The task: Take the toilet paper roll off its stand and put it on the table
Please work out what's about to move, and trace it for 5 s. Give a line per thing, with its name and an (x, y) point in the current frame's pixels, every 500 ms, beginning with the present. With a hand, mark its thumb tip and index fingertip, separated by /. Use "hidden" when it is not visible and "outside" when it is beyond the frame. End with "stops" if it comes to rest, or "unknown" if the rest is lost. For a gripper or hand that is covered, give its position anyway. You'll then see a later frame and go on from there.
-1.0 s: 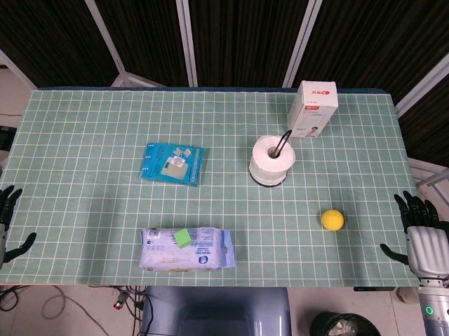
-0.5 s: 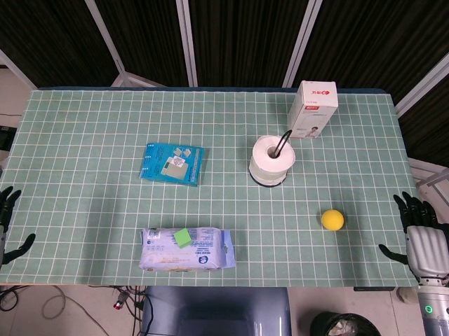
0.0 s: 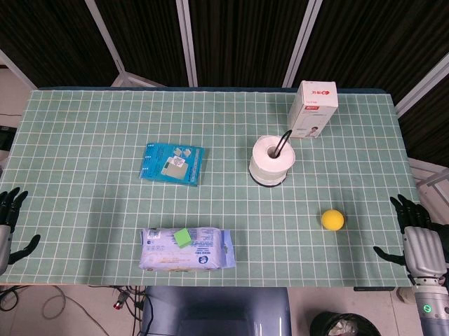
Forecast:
white toilet paper roll: (272, 160) (272, 160) (272, 160) (271, 160) (271, 160) (265, 160) (268, 151) (276, 139) (304, 113) (343, 101) (358, 134)
black wire roll stand: (271, 160) (271, 160) (271, 160) (271, 160) (271, 160) (265, 159) (265, 153) (267, 151) (274, 147) stops
yellow ball: (333, 220) (333, 220) (327, 218) (318, 215) (314, 217) (320, 221) (321, 225) hidden (323, 230) stops
right robot hand: (374, 248)/(391, 198) (342, 222)/(360, 176) (310, 194)/(329, 154) (284, 180)/(305, 144) (265, 177)/(286, 142) (258, 175)/(280, 141) (261, 164)/(284, 137) (268, 154)/(294, 123) (295, 133)/(325, 96) (333, 124)/(368, 80) (348, 155)/(381, 113)

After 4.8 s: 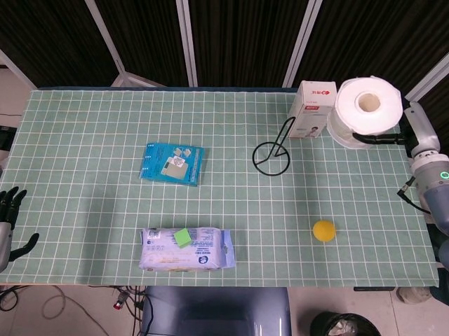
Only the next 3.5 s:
white toilet paper roll: (365, 113) (347, 166) (303, 188) (280, 192) (271, 202) (271, 207) (275, 208) (275, 209)
right robot hand: (354, 135)/(389, 91) (340, 186)/(368, 146) (300, 206)/(318, 169) (277, 211)/(292, 173) (269, 220)/(282, 181) (272, 223)/(281, 181) (309, 217)/(318, 166) (349, 209)/(362, 151)

